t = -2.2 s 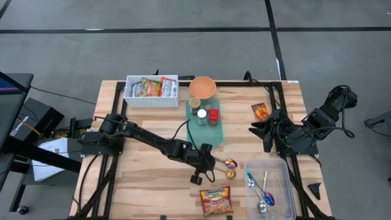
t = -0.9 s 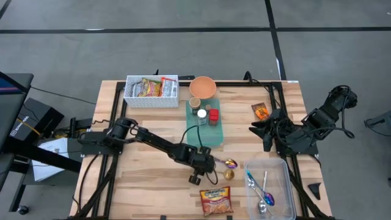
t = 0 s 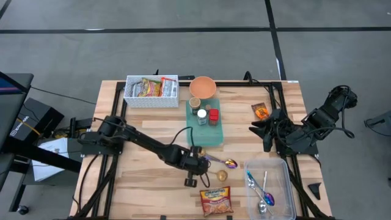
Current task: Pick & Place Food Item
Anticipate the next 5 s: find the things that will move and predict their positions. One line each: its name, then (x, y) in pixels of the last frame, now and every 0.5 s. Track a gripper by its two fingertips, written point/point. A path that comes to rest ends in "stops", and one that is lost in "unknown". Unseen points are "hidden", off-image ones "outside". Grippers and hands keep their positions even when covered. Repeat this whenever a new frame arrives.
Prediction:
gold spoon: (206, 172) (206, 170) (206, 171) (205, 172) (205, 172) (205, 172) (205, 159) (207, 145) (210, 131) (214, 129) (214, 129)
robot's left gripper: (201, 170)/(201, 170) (207, 171)/(207, 172) (210, 169)/(208, 173) (210, 171)/(208, 175) (203, 170)/(202, 173) (199, 172)/(199, 173) (202, 164)/(202, 165) (203, 138)/(204, 138) (207, 128)/(207, 129) (207, 130)/(207, 131) (206, 129)/(208, 132)
robot's right gripper: (249, 128)/(252, 124) (249, 128)/(251, 123) (249, 129)/(251, 124) (249, 129)/(251, 125) (248, 129)/(251, 125) (248, 129)/(251, 125) (248, 130)/(250, 125) (239, 126)/(241, 123) (220, 124)/(226, 121) (217, 126)/(220, 125) (219, 125)/(219, 124)

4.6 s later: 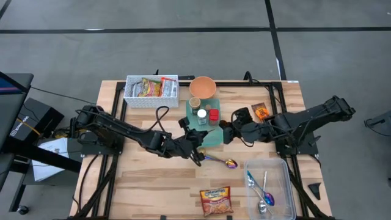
gold spoon: (214, 129) (214, 130) (214, 131) (243, 153) (276, 184) (275, 188) (269, 193) (268, 193) (266, 194) (264, 193) (262, 190)
robot's left gripper: (207, 130)/(207, 131) (206, 129)/(208, 133) (193, 121)/(196, 128) (171, 106)/(174, 113) (171, 110)/(174, 115) (175, 114)/(178, 119) (175, 114)/(178, 119) (174, 116)/(177, 121) (174, 116)/(177, 121) (174, 116)/(177, 121) (175, 121)/(177, 126)
robot's right gripper: (219, 125)/(220, 125) (219, 125)/(219, 124) (222, 124)/(222, 123) (240, 148)/(241, 147) (274, 170)/(274, 169) (271, 177)/(272, 176) (268, 182)/(268, 181) (264, 183)/(266, 176) (255, 171)/(255, 171) (252, 166)/(252, 166) (251, 164)/(252, 163)

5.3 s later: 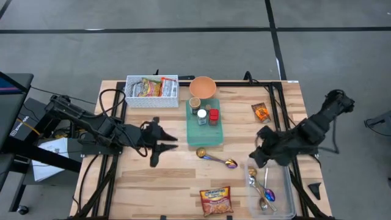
ramen noodle packet: (216, 201) (216, 201) (216, 201) (216, 201) (217, 200) (217, 193) (210, 166) (195, 138) (177, 112) (159, 86) (159, 87)
robot's left gripper: (178, 139)/(178, 145) (185, 178)/(184, 187) (203, 192)/(205, 201) (209, 191)/(210, 199) (210, 194)/(211, 195) (214, 192)/(214, 192) (209, 171)/(209, 171) (183, 127)/(183, 127) (157, 96)/(157, 96) (153, 85)/(153, 85) (153, 85)/(153, 85)
robot's right gripper: (249, 156)/(251, 155) (246, 159)/(247, 154) (253, 170)/(253, 161) (256, 167)/(256, 158) (254, 164)/(254, 155) (252, 161)/(253, 153) (251, 161)/(252, 152) (251, 161)/(252, 153) (243, 149)/(246, 142) (238, 139)/(242, 133) (237, 133)/(241, 128)

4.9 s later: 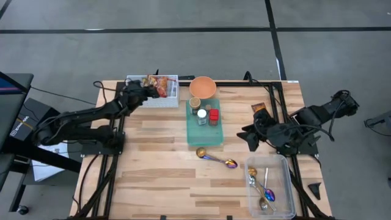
robot's left gripper: (153, 85)/(153, 85) (154, 87)/(154, 87) (152, 86)/(156, 85) (151, 82)/(155, 82) (171, 92)/(172, 95) (172, 99)/(172, 104) (172, 96)/(174, 102) (175, 99)/(177, 106) stops
robot's right gripper: (237, 134)/(242, 129) (236, 132)/(241, 128) (236, 132)/(241, 128) (236, 130)/(241, 126) (236, 125)/(242, 121) (240, 124)/(247, 119) (252, 110)/(258, 106) (254, 114)/(258, 110) (261, 119)/(265, 116) (259, 119)/(263, 116) (263, 121)/(264, 120)

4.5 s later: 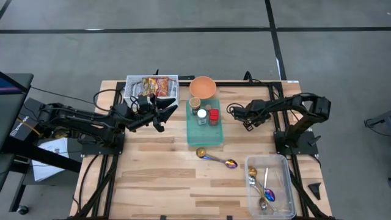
small orange packet: (261, 112) (257, 110) (254, 107) (239, 111) (228, 115) (221, 116) (219, 115) (218, 116) (210, 118) (197, 121) (194, 122)
robot's left gripper: (176, 100)/(178, 106) (176, 100)/(178, 106) (176, 100)/(178, 106) (187, 107)/(190, 113) (207, 111)/(211, 115) (211, 115)/(214, 119) (212, 114)/(214, 117) (212, 113)/(212, 113) (208, 117)/(208, 117) (193, 120)/(193, 120) (189, 119)/(189, 119)
robot's right gripper: (259, 119)/(263, 116) (263, 121)/(264, 120) (257, 118)/(257, 118) (242, 122)/(242, 122) (229, 126)/(229, 126) (225, 127)/(225, 127) (222, 127)/(222, 127) (218, 130)/(220, 128) (226, 138)/(230, 133) (229, 142)/(234, 137) (229, 141)/(233, 137)

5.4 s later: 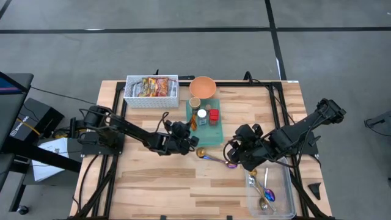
robot's left gripper: (191, 122)/(191, 122) (192, 118)/(192, 118) (190, 119)/(194, 121) (191, 117)/(196, 121) (205, 140)/(205, 148) (211, 160)/(210, 167) (221, 161)/(221, 167) (222, 161)/(221, 167) (219, 163)/(218, 169) (220, 162)/(219, 168) (228, 161)/(227, 167)

